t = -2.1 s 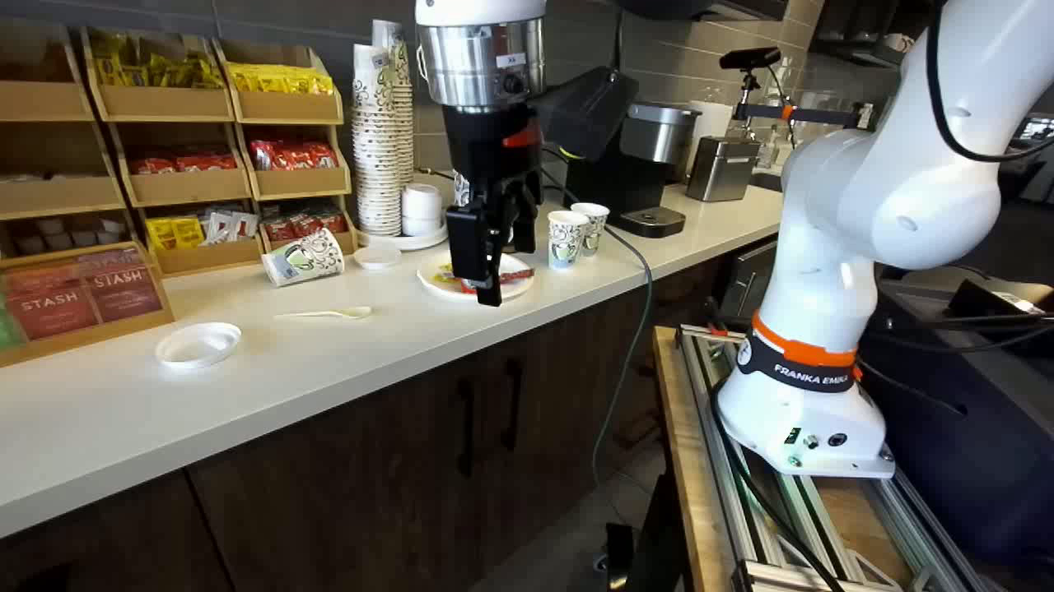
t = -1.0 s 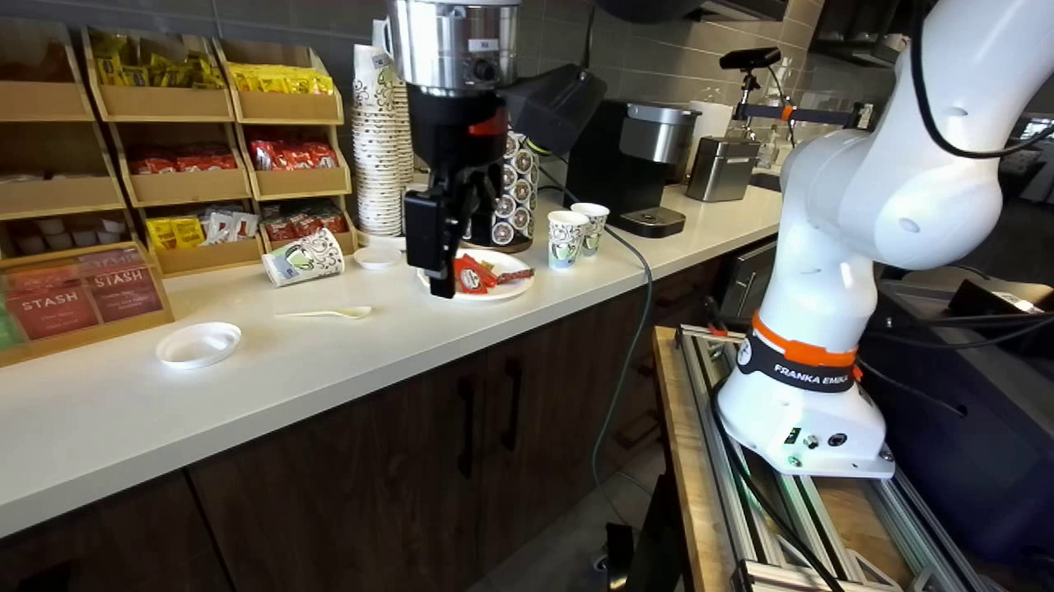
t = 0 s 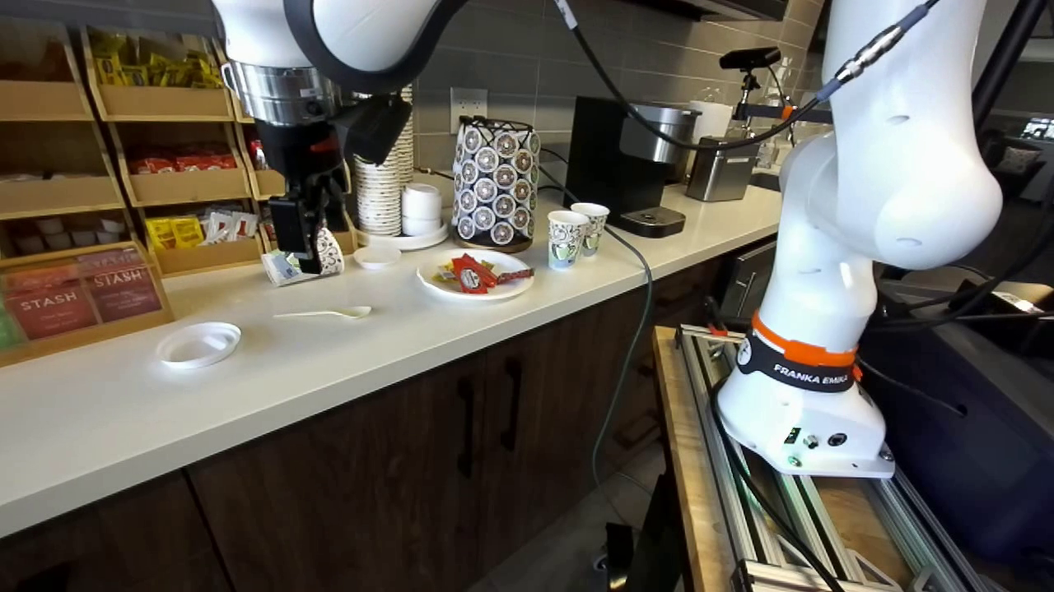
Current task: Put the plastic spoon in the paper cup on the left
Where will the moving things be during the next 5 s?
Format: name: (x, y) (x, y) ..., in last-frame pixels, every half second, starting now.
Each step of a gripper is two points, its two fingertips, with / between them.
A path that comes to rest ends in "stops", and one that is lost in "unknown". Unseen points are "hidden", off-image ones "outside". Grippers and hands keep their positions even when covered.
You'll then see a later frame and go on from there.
white plastic spoon: (326, 312) (326, 312) (326, 312) (326, 312) (326, 312) (327, 312) (328, 311) (329, 307) (328, 286) (352, 261) (382, 235)
gripper: (336, 231)/(314, 270) (323, 236)/(303, 276) (320, 237)/(300, 277) (317, 256)/(302, 295) (314, 268)/(305, 306) (315, 289)/(306, 321) (318, 304)/(315, 314) (319, 305)/(318, 310) (326, 282)/(324, 285) (331, 252)/(330, 254) (376, 233)/(374, 233)

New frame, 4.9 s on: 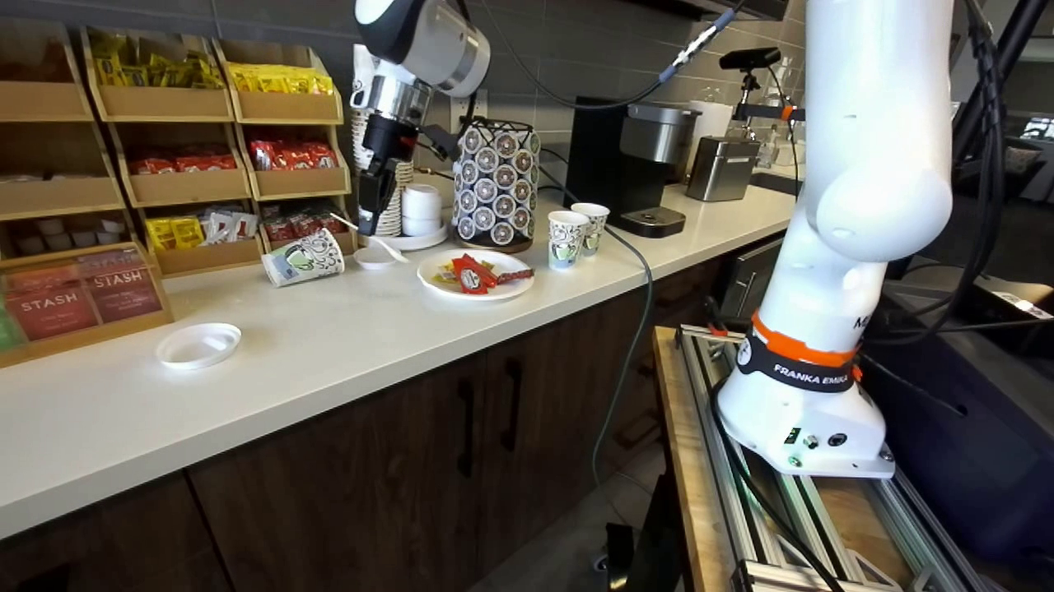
white plastic spoon: (372, 238) (449, 213) (525, 188) (547, 169) (541, 169) (546, 179) (552, 190) (557, 203) (561, 217) (565, 230) (565, 230)
gripper: (367, 236)/(364, 236) (445, 207)/(444, 206) (525, 180)/(524, 179) (545, 158)/(543, 157) (541, 158)/(538, 157) (539, 177)/(536, 176) (550, 179)/(547, 178) (555, 189)/(552, 188) (563, 194)/(548, 191) (569, 188)/(547, 184) (597, 182)/(579, 187)

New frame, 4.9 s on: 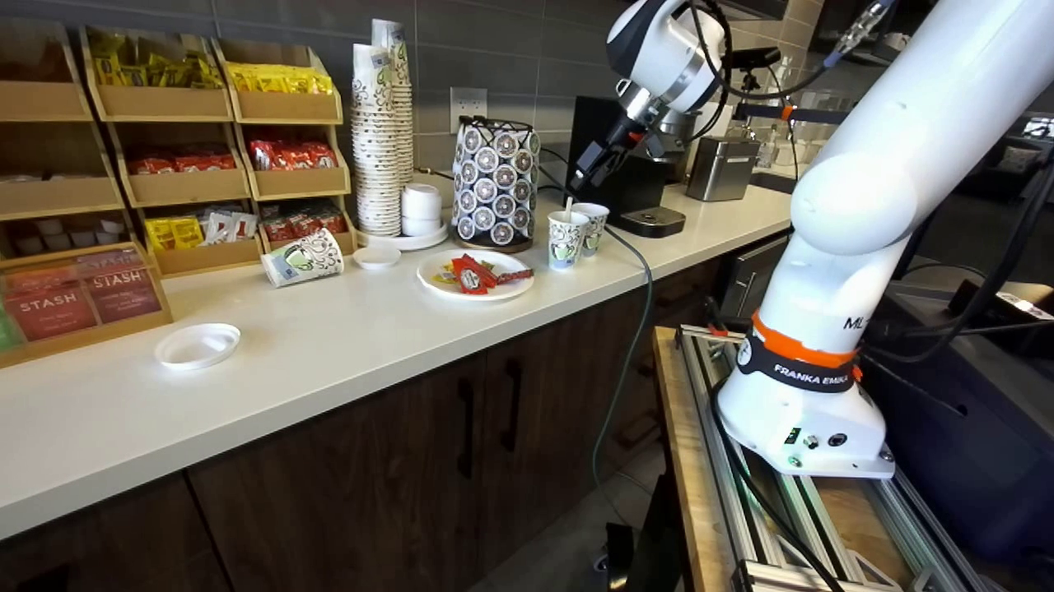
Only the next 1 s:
gripper: (593, 184)/(574, 188) (602, 143)/(597, 153) (609, 92)/(623, 95)

